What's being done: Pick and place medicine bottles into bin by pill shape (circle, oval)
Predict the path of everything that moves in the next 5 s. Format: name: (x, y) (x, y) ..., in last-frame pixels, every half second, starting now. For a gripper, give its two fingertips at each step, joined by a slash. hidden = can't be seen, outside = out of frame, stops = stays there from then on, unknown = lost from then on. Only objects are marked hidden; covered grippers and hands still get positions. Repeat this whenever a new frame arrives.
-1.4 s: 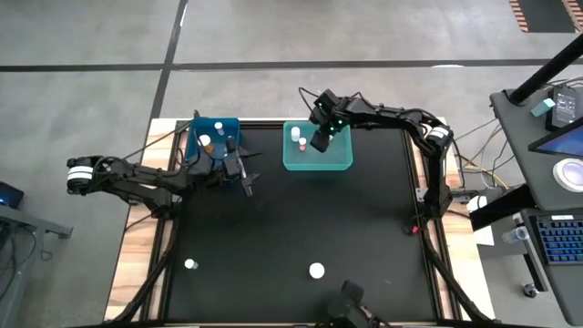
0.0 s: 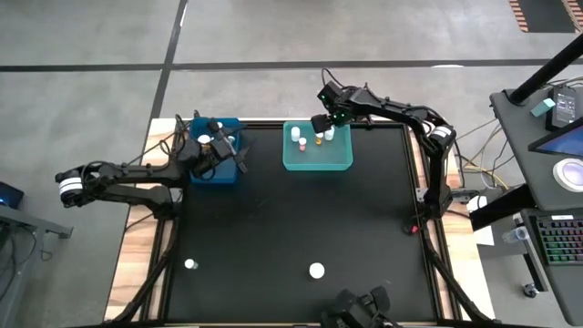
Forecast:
white medicine bottle: (329, 133) (329, 133) (329, 133) (329, 133) hidden (333, 107) (344, 114) (363, 110) (386, 98) (392, 84) (376, 74)
right gripper: (324, 125)/(334, 132) (325, 126)/(334, 133) (325, 127)/(334, 135) (325, 128)/(333, 136) (332, 114)/(340, 123) (337, 102)/(336, 109) (347, 105)/(349, 116) (363, 100)/(367, 115) (383, 86)/(385, 106) (389, 72)/(386, 93) (377, 64)/(369, 80)

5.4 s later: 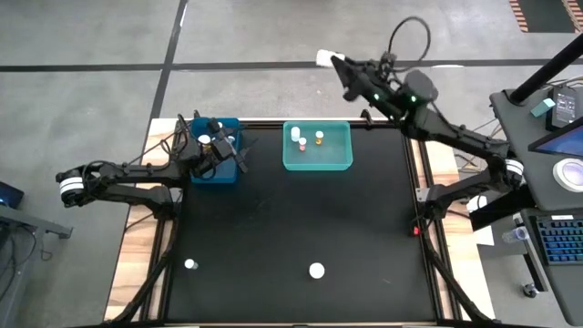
white medicine bottle: (331, 59) hidden hidden hidden (329, 69) (330, 87) (297, 122) (284, 124) (278, 104) (272, 41) (305, 8)
right gripper: (337, 56)/(332, 58) (332, 57)/(329, 64) (326, 58)/(326, 69) (323, 59)/(323, 70) (331, 61)/(332, 71) (330, 79)/(331, 87) (297, 112)/(296, 118) (279, 116)/(290, 125) (274, 93)/(286, 106) (276, 31)/(275, 41) (314, 5)/(304, 7)

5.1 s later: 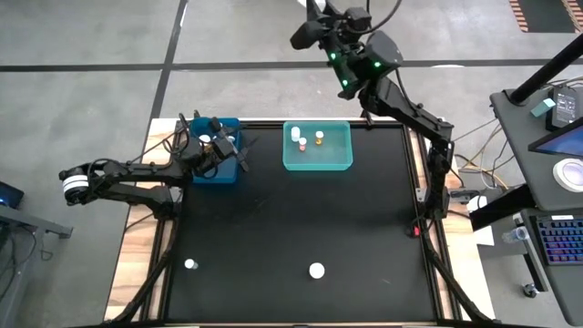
white medicine bottle: (312, 2) hidden hidden hidden hidden hidden hidden hidden (255, 149) stops
left gripper: (248, 125)/(260, 137) (258, 128)/(266, 142) (269, 132)/(273, 147) (280, 125)/(285, 138) (280, 128)/(283, 138) (278, 130)/(280, 137) (269, 133)/(271, 146) (260, 136)/(263, 155) (254, 138)/(257, 161) stops
right gripper: (322, 0)/(310, 0) (301, 60)/(296, 66) (280, 120)/(282, 132) (276, 120)/(279, 132) (274, 122)/(277, 134) (272, 123)/(277, 136) (272, 126)/(278, 142) (271, 128)/(278, 147) (261, 130)/(270, 151) (255, 132)/(262, 150) (250, 133)/(255, 149)

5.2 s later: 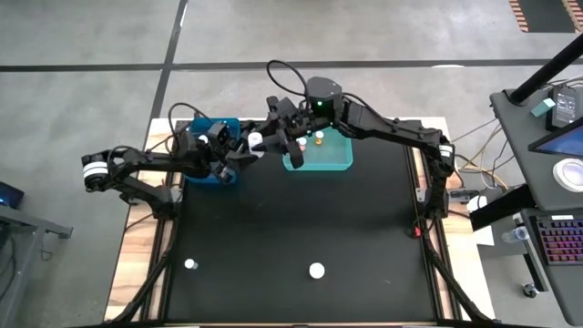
white medicine bottle: (256, 145) (256, 127) (260, 117) (266, 105) (258, 109) (247, 118) (237, 127) (234, 139) (231, 151) stops
left gripper: (254, 139)/(259, 159) (266, 149)/(256, 168) (268, 151)/(256, 169) (269, 140)/(261, 156) (253, 131)/(251, 147) (233, 123)/(236, 139) (217, 116)/(223, 133) (212, 116)/(220, 133) stops
right gripper: (248, 134)/(252, 149) (251, 119)/(250, 125) (257, 109)/(255, 114) (259, 94)/(262, 102) (252, 100)/(254, 108) (242, 111)/(242, 120) (233, 122)/(232, 131) (230, 133)/(228, 145) (226, 144)/(223, 159) (256, 140)/(258, 157) (279, 137)/(285, 155)

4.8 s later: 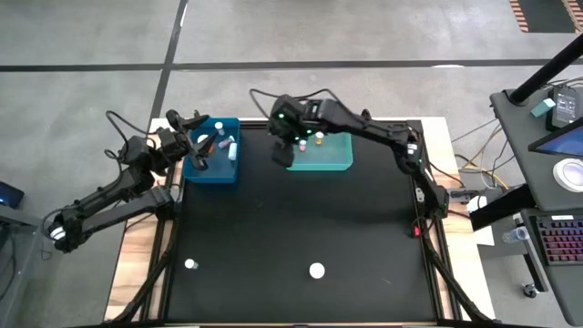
left gripper: (210, 115)/(218, 132) (216, 114)/(224, 132) (227, 118)/(233, 135) (242, 132)/(247, 147) (267, 156)/(267, 173) (292, 190)/(287, 209) (313, 239)/(308, 258) (325, 253)/(319, 272) (327, 263)/(317, 283) (326, 265)/(317, 281) (320, 260)/(313, 273)
right gripper: (272, 138)/(276, 157) (285, 138)/(293, 154) (297, 143)/(305, 158) (312, 157)/(317, 175) (326, 179)/(332, 200) (338, 191)/(344, 213) (344, 181)/(346, 204) (337, 182)/(338, 201) (334, 191)/(335, 208) (333, 197)/(335, 214) (334, 196)/(335, 214)

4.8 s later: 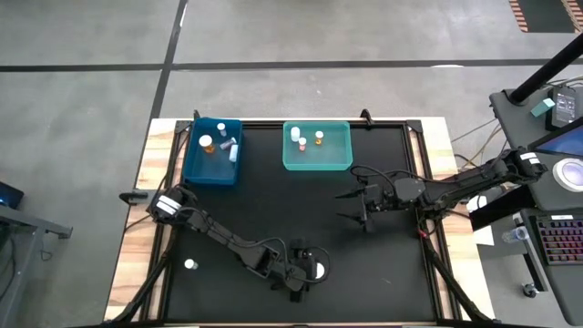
amber bottle with wide white cap: (316, 271) (303, 255) (291, 239) (265, 191) (243, 149) (221, 140) hidden hidden hidden hidden hidden
left gripper: (324, 265)/(318, 279) (311, 249)/(305, 262) (297, 232)/(291, 246) (271, 187)/(270, 200) (247, 144)/(250, 156) (223, 138)/(227, 149) (220, 148)/(224, 159) (218, 152)/(221, 164) (215, 149)/(221, 168) (220, 148)/(225, 168) (227, 146)/(231, 167)
right gripper: (333, 197)/(335, 214) (334, 195)/(335, 212) (334, 192)/(335, 210) (338, 170)/(341, 190) (336, 150)/(335, 167) stops

